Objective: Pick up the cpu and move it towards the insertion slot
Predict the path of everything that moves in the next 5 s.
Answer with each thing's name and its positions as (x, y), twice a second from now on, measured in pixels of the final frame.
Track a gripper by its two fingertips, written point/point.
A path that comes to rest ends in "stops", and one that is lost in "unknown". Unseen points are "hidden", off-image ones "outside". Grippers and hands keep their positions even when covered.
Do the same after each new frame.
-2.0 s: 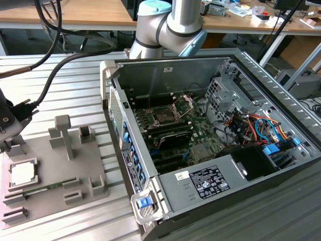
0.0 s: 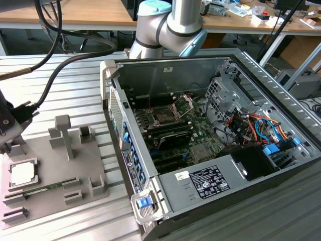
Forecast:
black two-finger gripper: (8, 151)/(3, 153) (8, 152)/(3, 154) (8, 152)/(3, 154) (8, 153)/(3, 155) (8, 154)/(3, 156) (8, 155)/(3, 157) (9, 156)/(3, 158) (9, 157)/(3, 159) stops

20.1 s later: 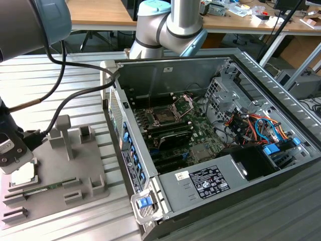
black two-finger gripper: (18, 169)/(13, 171) (18, 169)/(13, 171) (18, 169)/(13, 171) (20, 169)/(11, 171) (23, 168)/(8, 172) (27, 167)/(5, 173) (28, 167)/(4, 173) (28, 167)/(5, 174) stops

